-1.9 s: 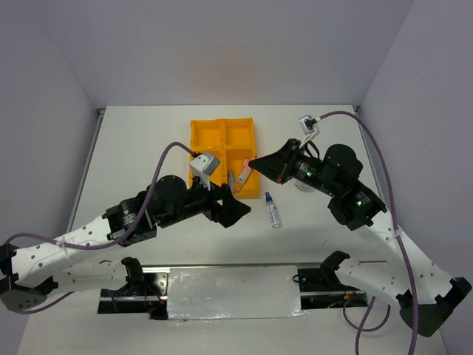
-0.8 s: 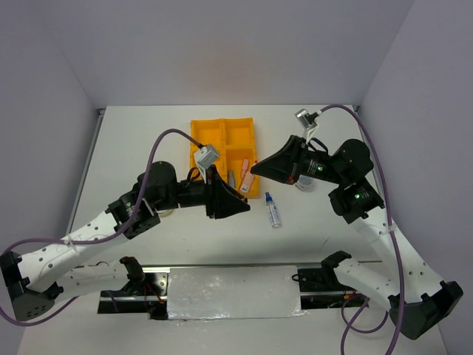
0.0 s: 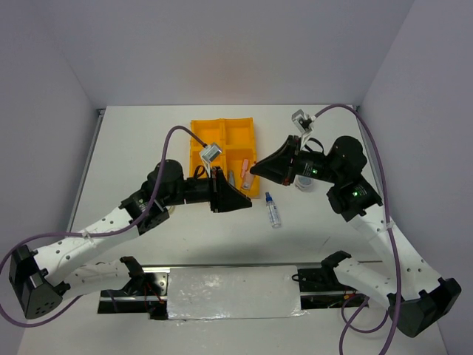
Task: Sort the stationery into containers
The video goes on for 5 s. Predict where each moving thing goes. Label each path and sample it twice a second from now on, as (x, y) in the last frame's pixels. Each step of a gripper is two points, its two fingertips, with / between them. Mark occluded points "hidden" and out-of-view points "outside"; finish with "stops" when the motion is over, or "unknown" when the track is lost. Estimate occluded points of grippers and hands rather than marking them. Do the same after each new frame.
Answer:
orange highlighter: (249, 177) (253, 171) (258, 166) (255, 163) (254, 158) (252, 158) (254, 158) (258, 162) stops
robot's left gripper: (251, 202)/(252, 203) (258, 194)/(259, 195) (258, 193)/(260, 194) (258, 189)/(259, 189) (256, 185)/(258, 185) (255, 184)/(256, 185) (257, 187)/(258, 189) (260, 190)/(261, 191) stops
robot's right gripper: (251, 166)/(252, 166) (258, 161)/(258, 159) (256, 171)/(260, 158) (255, 176)/(255, 163) (254, 178)/(253, 165) (256, 166)/(258, 159) (253, 166)/(254, 160) (252, 164)/(254, 158) (254, 166)/(256, 156) stops

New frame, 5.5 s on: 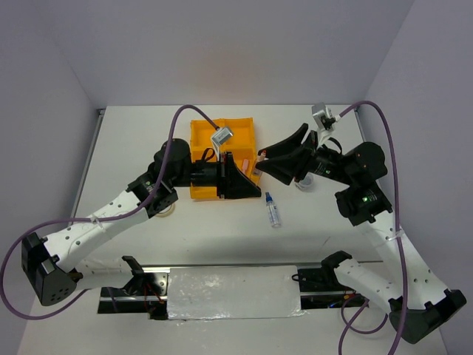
orange highlighter: (260, 163) (260, 162) (260, 162) (258, 164) (255, 166) (255, 167) (254, 168) (253, 169) (253, 171) (254, 174) (257, 176)
robot's right gripper: (257, 163)/(259, 151) (257, 163)/(258, 152) (261, 167)/(262, 154) (260, 143)/(266, 135) (255, 148)/(259, 142) (255, 148)/(260, 143) (253, 152)/(254, 149) (253, 153)/(253, 151) (251, 154)/(252, 153) (253, 158)/(254, 157) (257, 160)/(257, 158)

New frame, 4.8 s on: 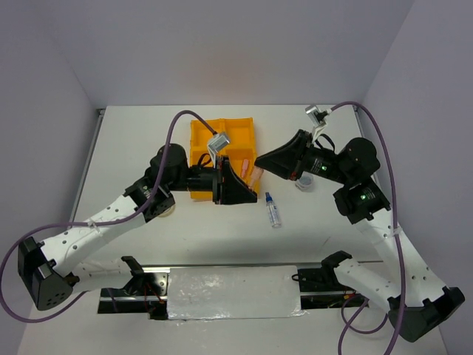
orange highlighter: (255, 176) (259, 177) (260, 174) (254, 164) (251, 160) (244, 163) (241, 163) (237, 165) (233, 169) (233, 170) (225, 173)
robot's left gripper: (257, 195)/(257, 196) (259, 194)/(260, 196) (260, 189)/(261, 190) (254, 180)/(254, 181) (251, 177)/(252, 178) (246, 180)/(247, 181) (242, 178)/(242, 179) (239, 181)/(239, 182) (238, 181)/(238, 182) (239, 183)/(239, 185) (231, 180)/(231, 180)
robot's right gripper: (256, 161)/(256, 159) (259, 162)/(260, 160) (262, 158)/(263, 156) (256, 150)/(258, 149) (253, 145)/(255, 146) (243, 150)/(245, 149) (242, 149)/(244, 148) (242, 151)/(244, 151) (231, 156)/(232, 155) (230, 160)/(232, 159) (226, 158)/(228, 156)

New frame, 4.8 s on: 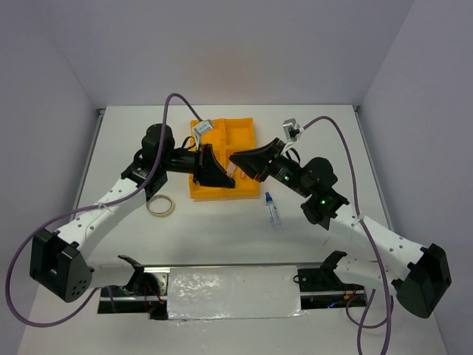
orange highlighter: (231, 169) (218, 178) (221, 185) (236, 179) (239, 168) (237, 167) stops
clear bottle with blue cap: (273, 211) (273, 211) (273, 211) (273, 211) (273, 211) (273, 211) (273, 211) (273, 211) (273, 211) (275, 201) (256, 182)
robot's left gripper: (234, 180)/(235, 181) (227, 177)/(228, 179) (214, 161)/(225, 166) (173, 144)/(195, 137) (154, 172)/(178, 165) (148, 179)/(174, 174) (146, 181)/(172, 176) (153, 177)/(178, 173) (151, 179)/(177, 175) (149, 178)/(175, 174) (133, 171)/(161, 165)
robot's right gripper: (228, 159)/(230, 158) (222, 157)/(224, 156) (221, 170)/(223, 170) (243, 167)/(245, 168) (242, 156)/(245, 157) (235, 156)/(245, 157) (260, 169)/(285, 169) (272, 207)/(290, 205) (269, 212)/(281, 210) (274, 212)/(282, 211) (260, 185)/(268, 186)

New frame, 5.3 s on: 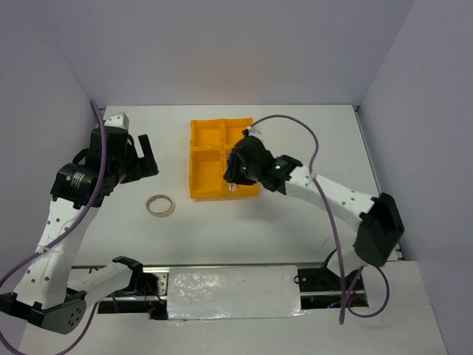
clear bottle with blue cap: (231, 174) (208, 166) (201, 168) (201, 175) (204, 175) stops
beige tape ring: (160, 206) (160, 206) (160, 206) (160, 206) (160, 206) (160, 206) (166, 163) (189, 119) (207, 126) (208, 137) (208, 137)
robot's left gripper: (126, 170)/(155, 164) (122, 177)/(151, 171) (124, 181)/(153, 177) (131, 202)/(156, 194) (144, 214)/(160, 204) (149, 219)/(157, 212) (153, 178)/(153, 178) (185, 109)/(185, 109) (196, 119)/(196, 119) (187, 124)/(208, 126) (175, 111)/(199, 110)
robot's right gripper: (226, 177)/(234, 178) (202, 169)/(211, 170) (198, 169)/(212, 170) (206, 153)/(222, 153) (252, 163)/(268, 160) (263, 167)/(279, 161) (269, 161)/(286, 156) (282, 162)/(299, 156) (291, 165)/(308, 159) (288, 165)/(305, 161) (280, 176)/(305, 179)

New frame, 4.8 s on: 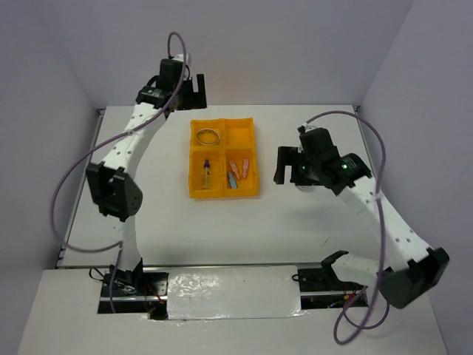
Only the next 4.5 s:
small clear round jar: (305, 181) (305, 181) (304, 181) (303, 180) (281, 151) (241, 108) (240, 124) (238, 138) stops
robot's left gripper: (182, 104)/(205, 103) (158, 179)/(183, 178) (157, 172)/(182, 173) (158, 174)/(183, 174) (158, 174)/(183, 175) (154, 174)/(180, 174) (150, 183)/(175, 183) (148, 185)/(174, 185) (135, 178)/(162, 174) (113, 170)/(142, 161)
robot's right gripper: (276, 178)/(302, 179) (291, 169)/(315, 174) (292, 173)/(314, 177) (296, 179)/(311, 182) (280, 144)/(295, 148) (234, 111)/(248, 114) (235, 126)/(249, 127) (229, 132)/(250, 133) (262, 111)/(289, 113) (316, 161)/(346, 164)

